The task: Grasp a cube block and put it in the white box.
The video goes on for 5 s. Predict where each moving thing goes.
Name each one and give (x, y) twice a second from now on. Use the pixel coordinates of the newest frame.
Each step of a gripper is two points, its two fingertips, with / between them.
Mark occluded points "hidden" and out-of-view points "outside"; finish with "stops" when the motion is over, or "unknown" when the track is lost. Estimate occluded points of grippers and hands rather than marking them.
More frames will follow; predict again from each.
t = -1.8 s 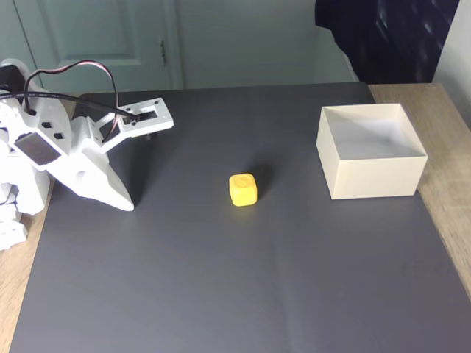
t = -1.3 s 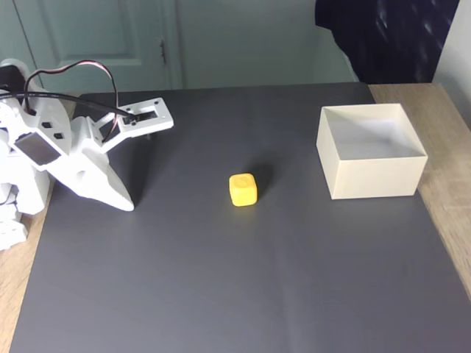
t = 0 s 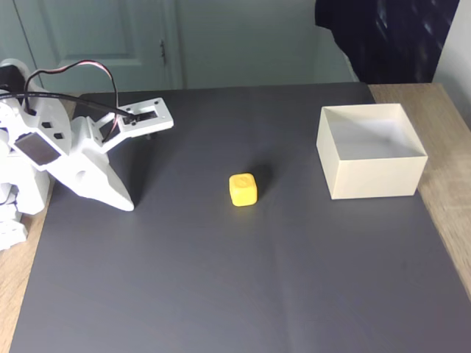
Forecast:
gripper: (132, 201)/(132, 201) (132, 201)/(132, 201) (132, 201)/(132, 201) (131, 201)/(131, 201) (132, 198)/(132, 198) (152, 181)/(152, 181) (189, 150)/(189, 150) (234, 138)/(235, 139) (241, 173)/(256, 184) (258, 187)/(275, 201) (262, 195)/(281, 212)

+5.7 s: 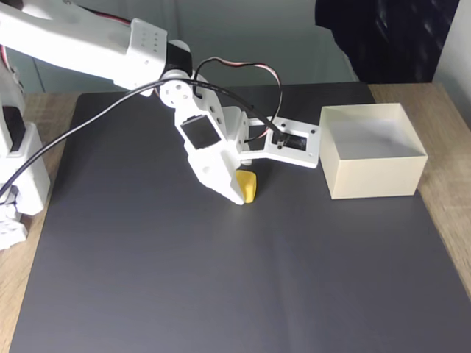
yellow cube: (243, 186) (252, 173) (261, 161) (295, 140) (335, 117) (375, 94) (384, 110) (384, 135) (354, 157) stops
gripper: (257, 195)/(277, 211) (254, 193)/(263, 200) (262, 176)/(270, 182) (321, 79)/(331, 80) (362, 47)/(372, 47) (392, 81)/(403, 82) (399, 104)/(410, 106) (399, 113)/(430, 118) (384, 126)/(397, 129) (342, 91)/(342, 91) (251, 91)/(251, 91)

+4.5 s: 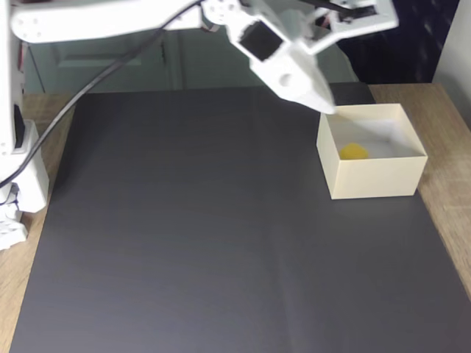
gripper: (342, 91)/(342, 91) (251, 91)/(251, 91) (204, 104)/(204, 104) (178, 127)/(178, 127) (165, 138)/(165, 138) (161, 149)/(161, 149) (145, 173)/(145, 173) (129, 190)/(130, 191) stops

